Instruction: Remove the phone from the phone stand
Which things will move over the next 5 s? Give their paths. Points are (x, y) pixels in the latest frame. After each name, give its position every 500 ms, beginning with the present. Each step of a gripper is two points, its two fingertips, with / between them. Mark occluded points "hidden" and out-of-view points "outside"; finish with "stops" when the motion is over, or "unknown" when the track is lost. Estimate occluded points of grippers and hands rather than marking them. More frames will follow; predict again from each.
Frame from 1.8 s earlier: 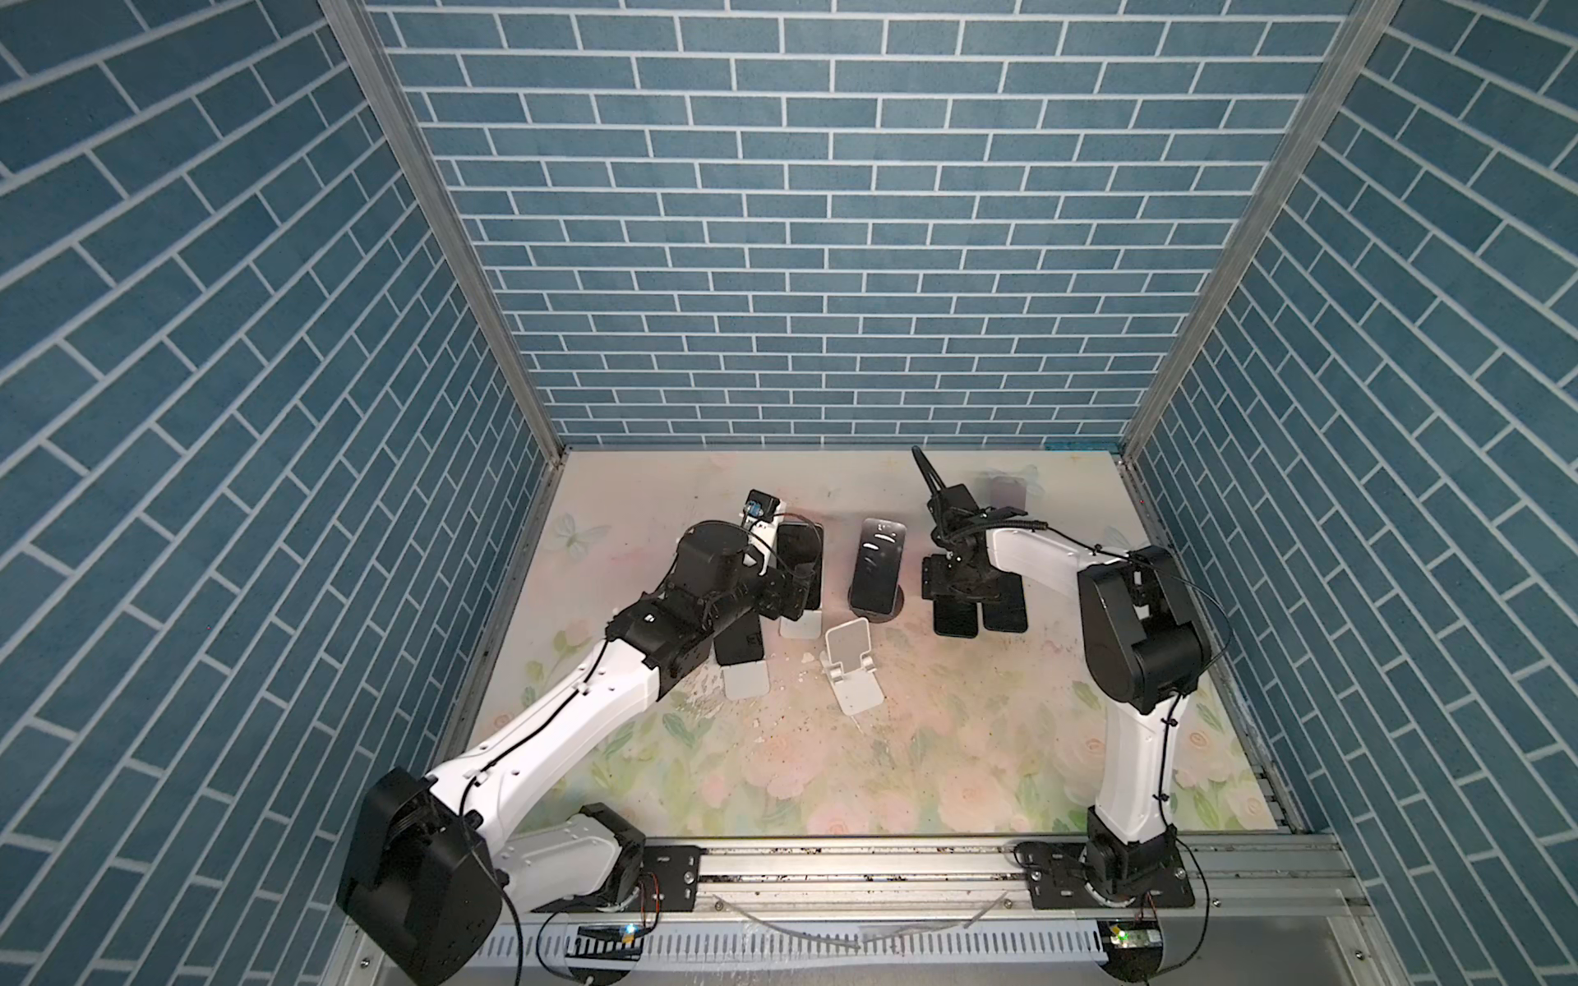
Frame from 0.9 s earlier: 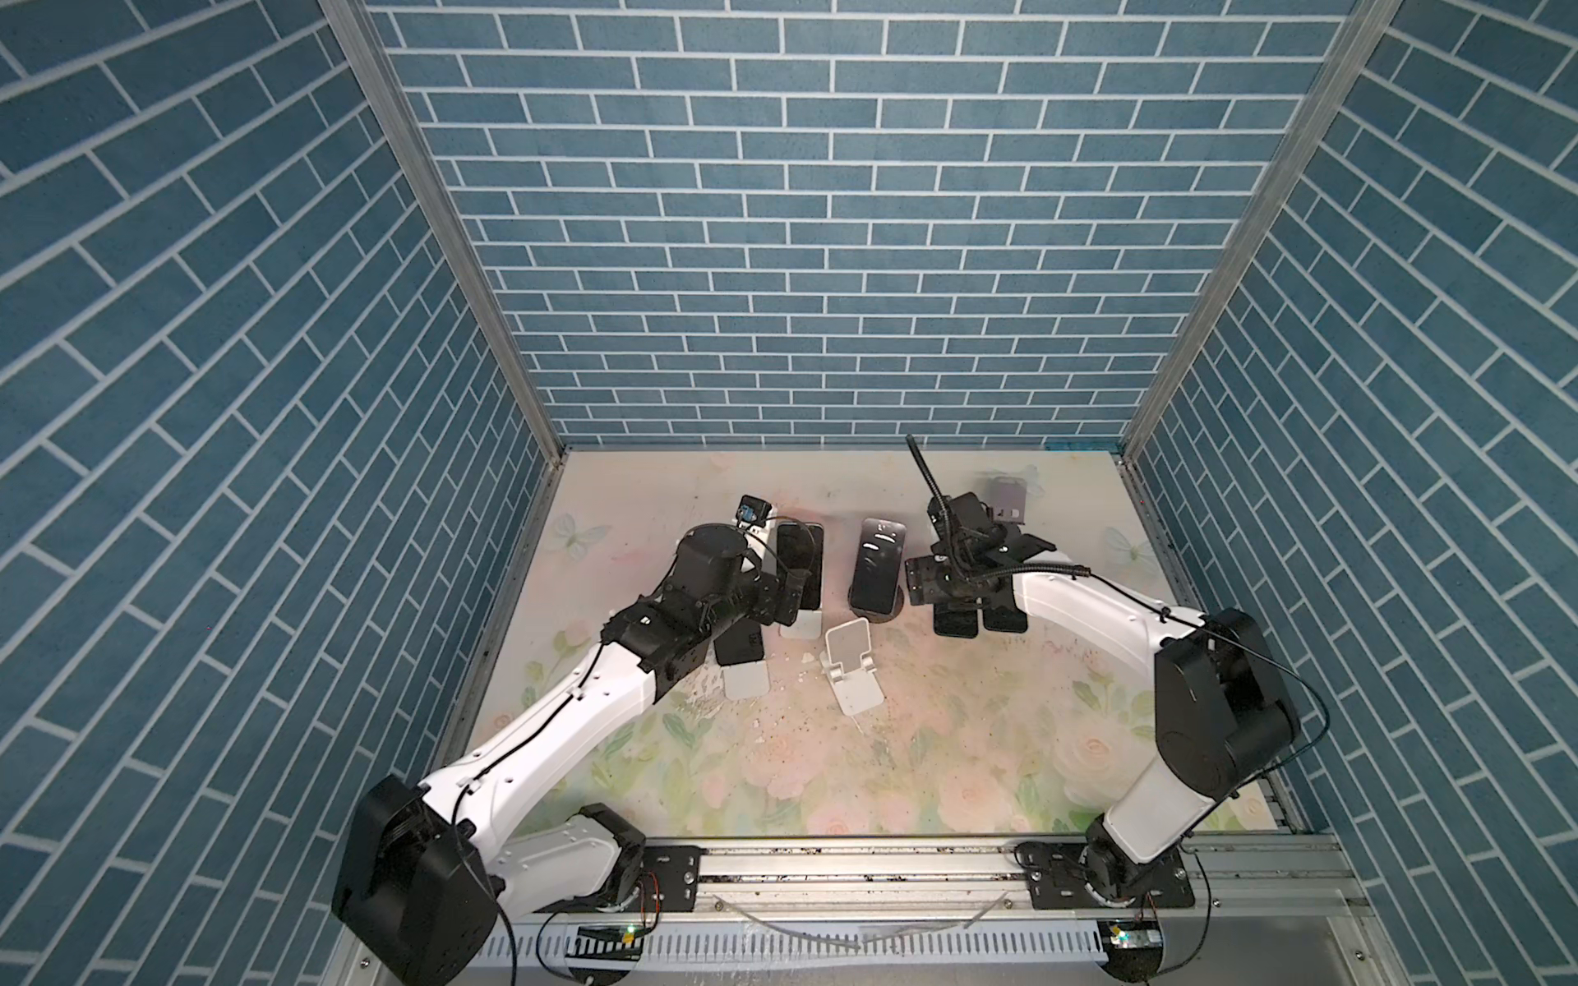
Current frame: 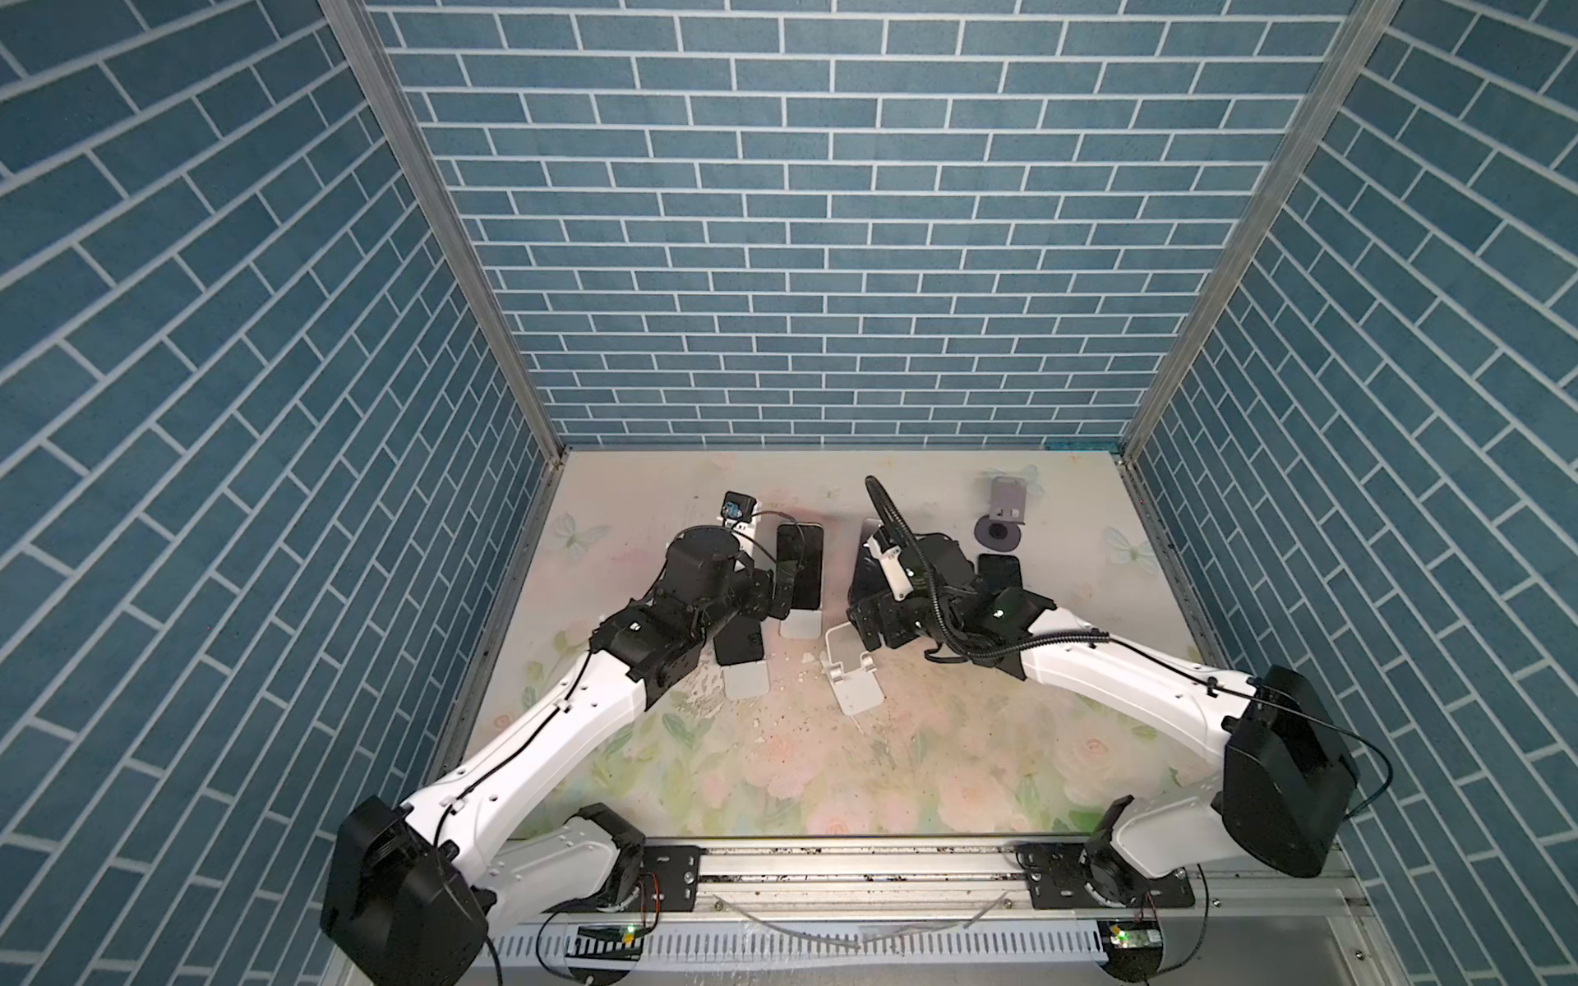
white folding phone stand: (853, 668) (851, 668) (851, 668) (851, 668) (853, 668) (889, 646) (935, 620) (990, 603) (1053, 589) (1080, 573) (1061, 560)
right gripper: (858, 641)/(900, 629) (826, 663)/(870, 648) (826, 656)/(870, 646) (826, 656)/(870, 646) (828, 656)/(870, 646) (865, 634)/(907, 626) (913, 607)/(955, 602) (969, 585)/(1010, 584) (1034, 566)/(1076, 569) (1064, 548)/(1103, 555) (1049, 537)/(1085, 541)

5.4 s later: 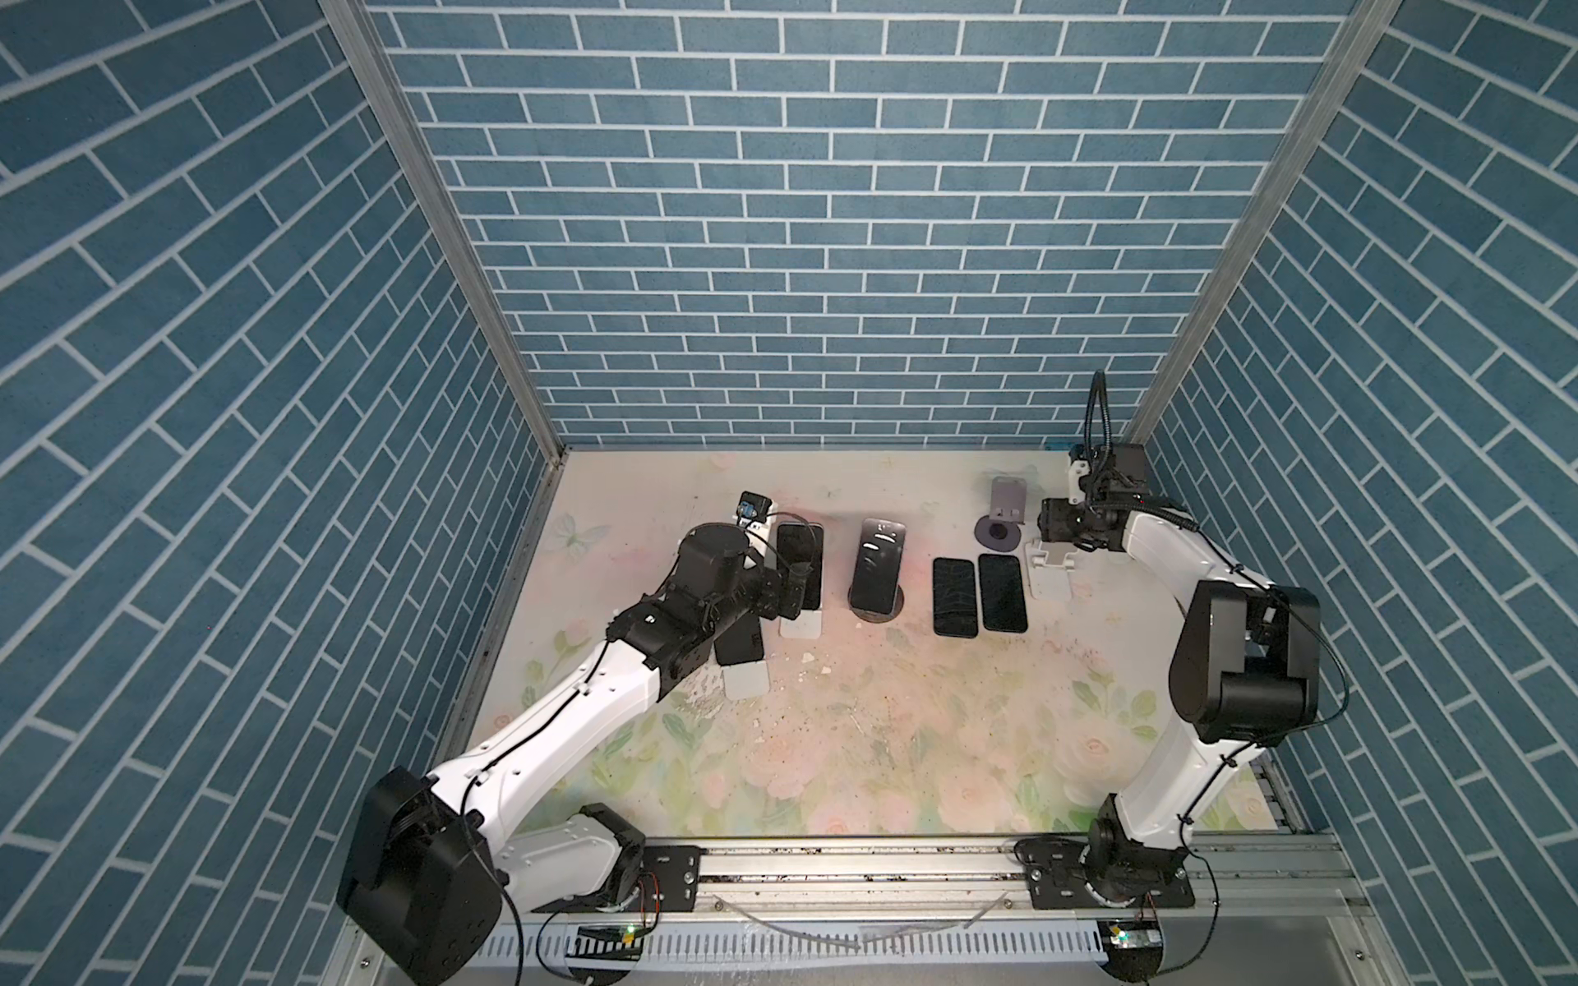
left gripper: (804, 574)/(794, 616) (804, 574)/(794, 616) (804, 574)/(794, 616) (804, 574)/(794, 616) (804, 574)/(794, 616) (804, 572)/(792, 614) (820, 572)/(806, 614) (860, 566)/(842, 608) (897, 569)/(864, 594) (914, 579)/(868, 571) (919, 588)/(872, 569)

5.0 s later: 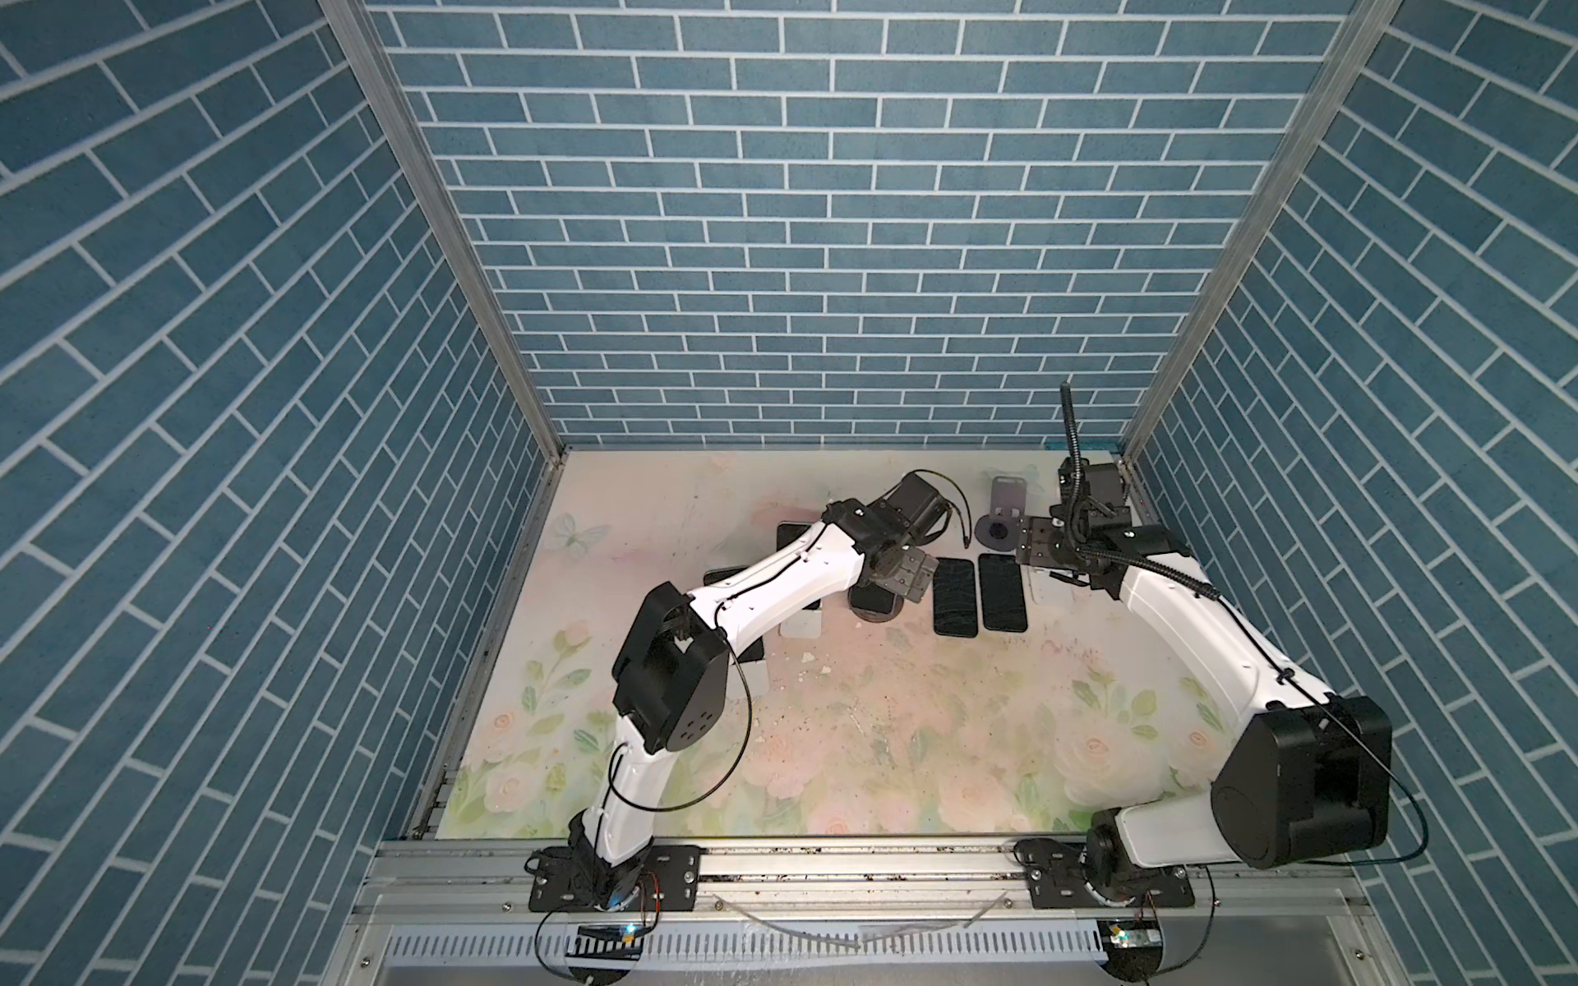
glossy black phone: (878, 567) (878, 567) (878, 567) (878, 567) (878, 567) (878, 567) (876, 564) (878, 567) (895, 592) (908, 632) (904, 672)
left gripper: (920, 589)/(873, 569) (915, 586)/(868, 569) (910, 583)/(863, 569) (911, 580)/(860, 569) (907, 582)/(858, 569) (904, 582)/(858, 569) (902, 579)/(858, 565) (907, 583)/(861, 567) (922, 610)/(878, 589) (933, 651)/(892, 627) (931, 686)/(889, 662)

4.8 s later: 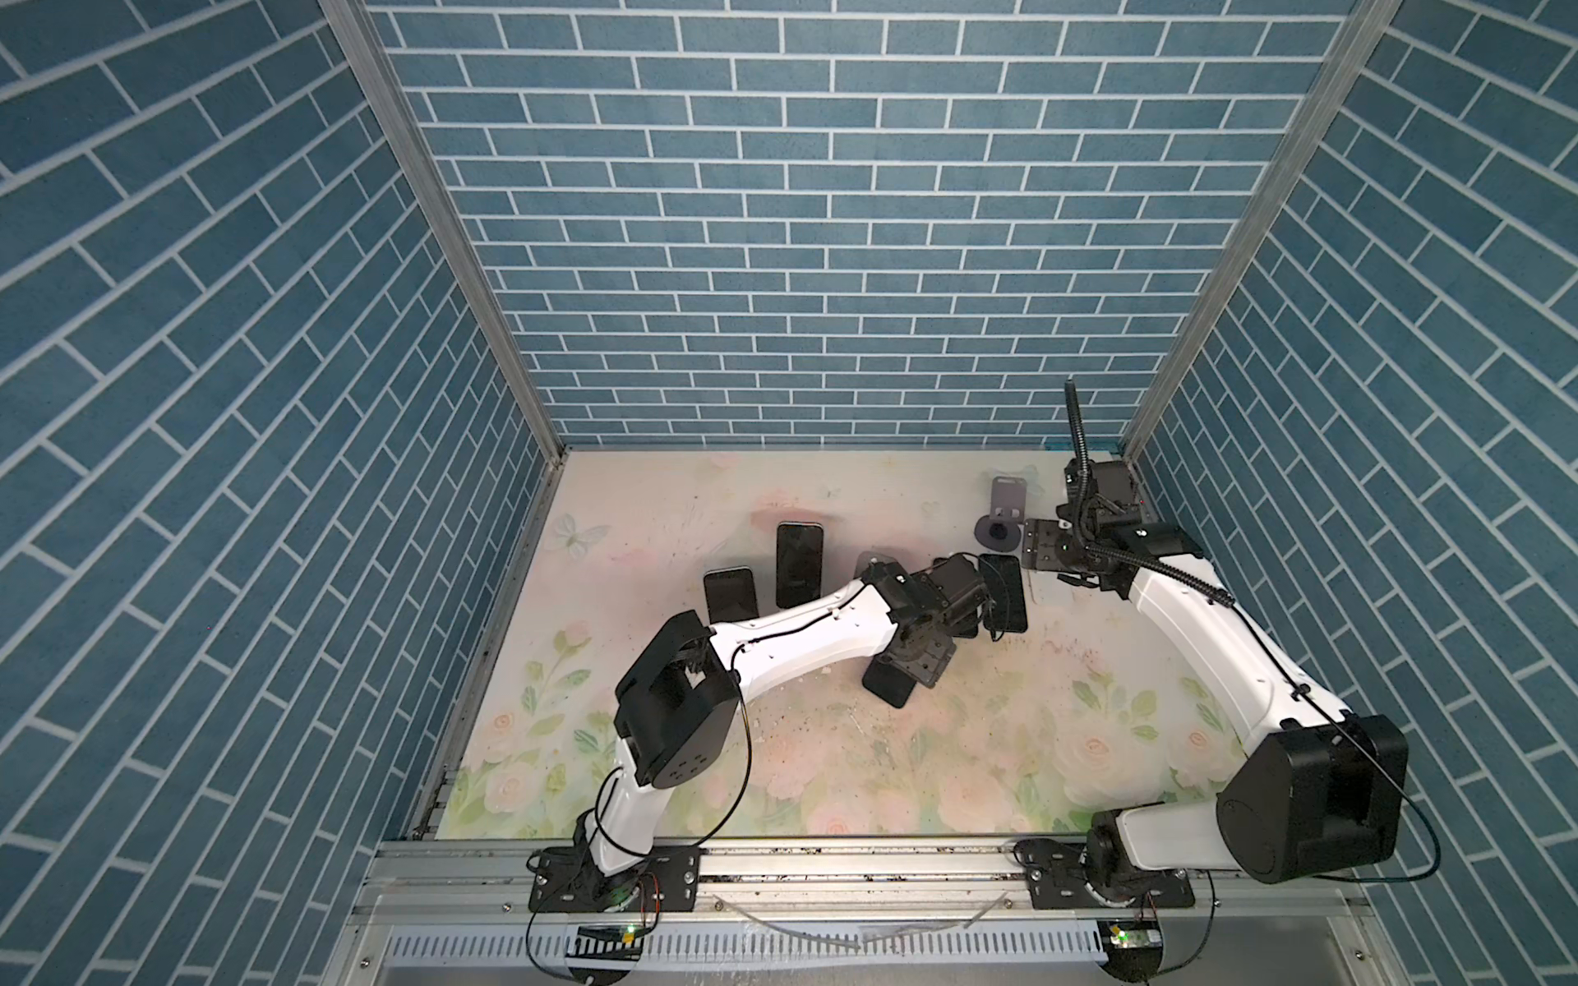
glossy black phone: (905, 661) (901, 686) (896, 698) stops
left gripper: (932, 678)/(890, 653) (928, 697)/(886, 672) (927, 708)/(883, 683) (925, 712)/(881, 686) (922, 715)/(878, 688) (924, 715)/(876, 687) (930, 710)/(877, 681) (931, 698)/(882, 672) (924, 687)/(878, 665) (920, 635)/(888, 661) (880, 596)/(859, 634)
right gripper: (1026, 562)/(1075, 567) (1028, 562)/(1077, 567) (1028, 560)/(1077, 565) (1028, 558)/(1077, 563) (1028, 557)/(1077, 562) (1028, 557)/(1077, 562) (1028, 557)/(1077, 562) (1027, 557)/(1076, 562) (1024, 557)/(1073, 562) (1006, 560)/(1055, 563) (954, 566)/(1004, 566)

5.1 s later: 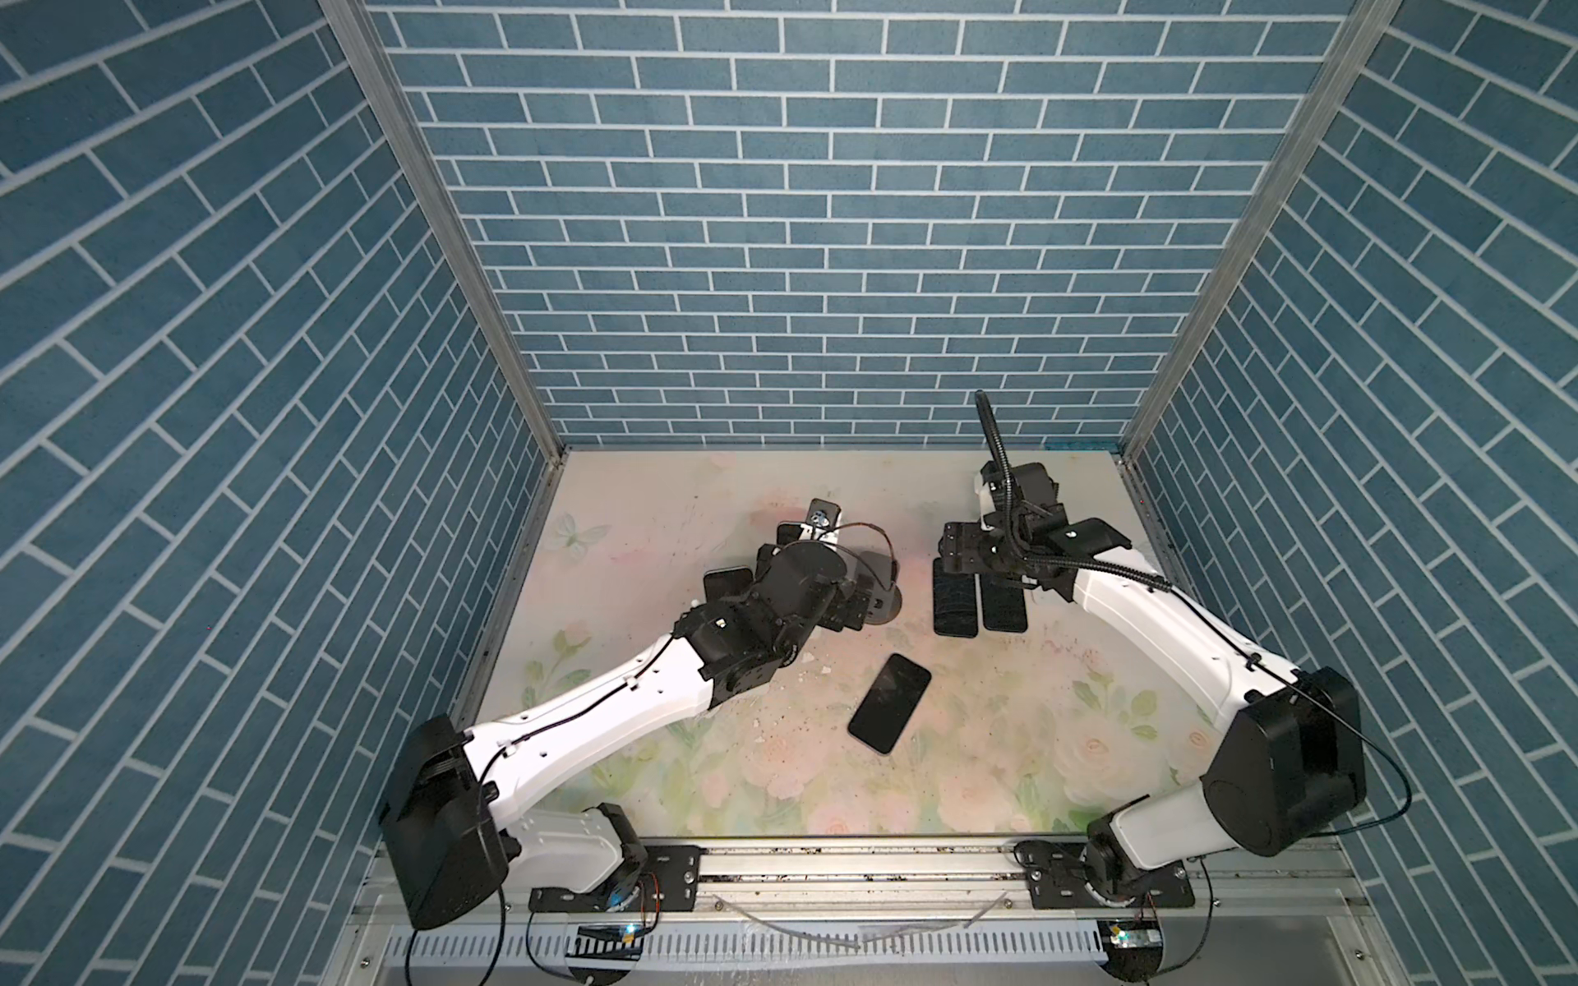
left gripper: (870, 589)/(851, 629) (816, 574)/(804, 614) (755, 573)/(750, 615) (705, 572)/(708, 617) stops
right gripper: (944, 567)/(994, 567) (888, 574)/(937, 569) (834, 583)/(882, 575) (789, 588)/(837, 579) (779, 584)/(831, 576) (769, 580)/(825, 572) stops

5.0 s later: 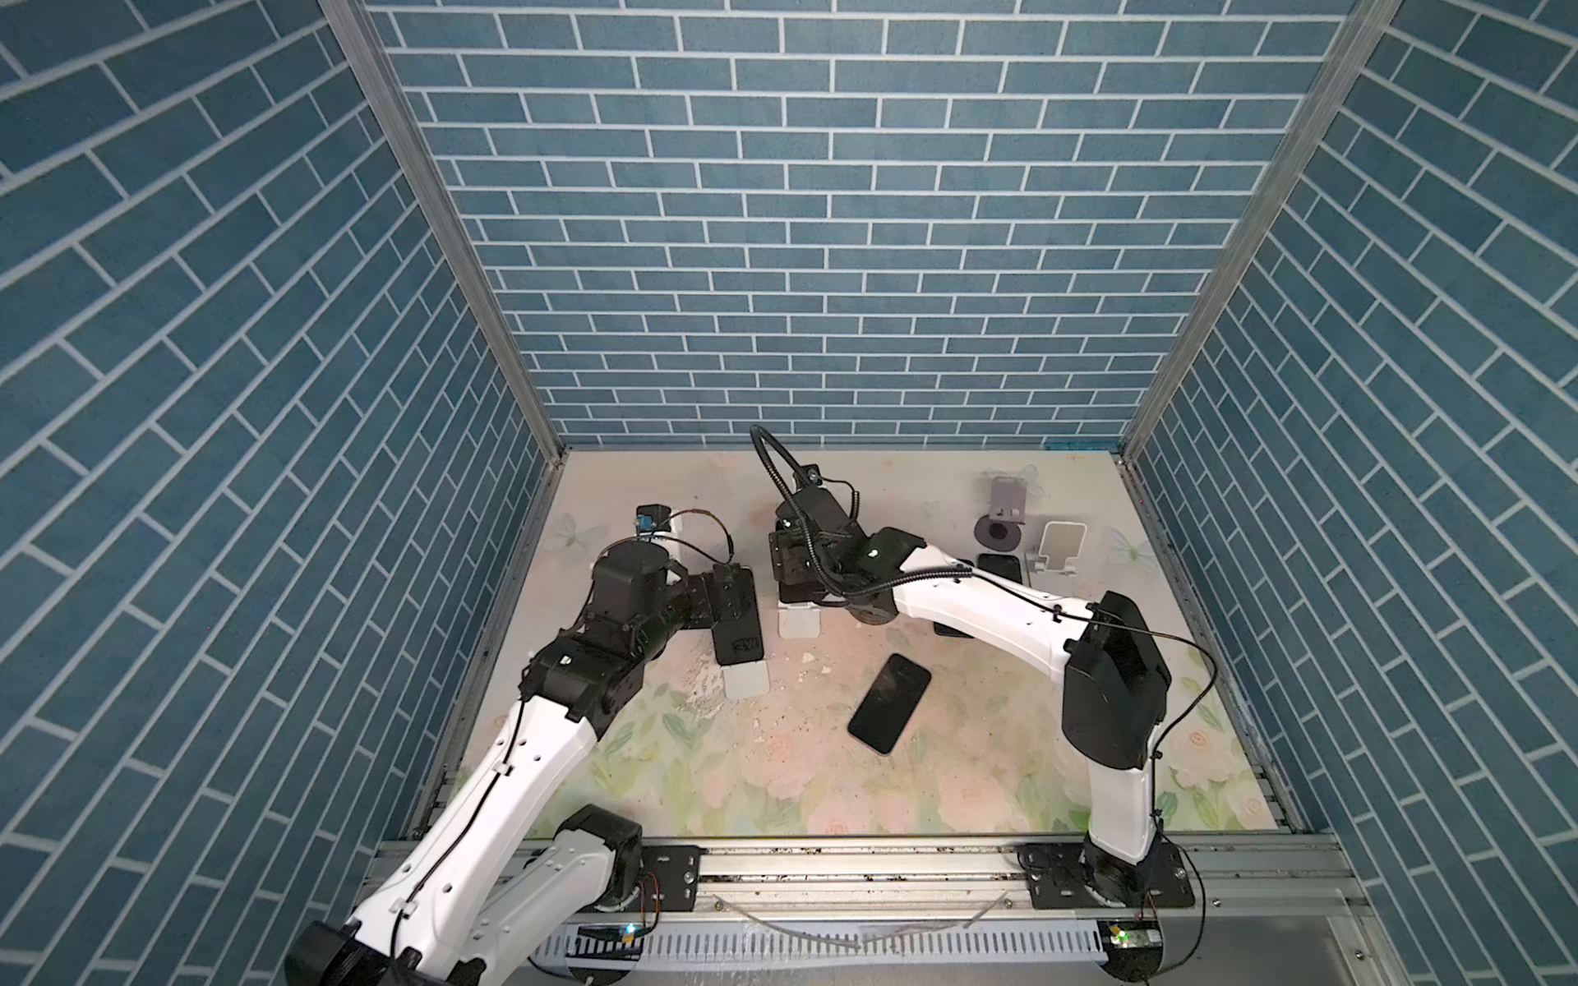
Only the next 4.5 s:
black phone: (796, 557) (831, 555) (875, 569) (903, 601) (930, 632) (951, 663) (961, 689) (969, 708) (967, 713) (972, 722)
left gripper: (715, 577)/(715, 624) (727, 579)/(725, 626) (784, 582)/(769, 629) (818, 590)/(801, 636) (852, 599)/(834, 644) (876, 605)/(856, 648) stops
right gripper: (774, 574)/(821, 564) (809, 567)/(853, 560) (853, 577)/(900, 572) (881, 601)/(927, 600) (908, 626)/(955, 629) (929, 651)/(975, 657) (939, 673)/(985, 683) (947, 688)/(994, 704) (947, 691)/(994, 710) (950, 698)/(999, 718)

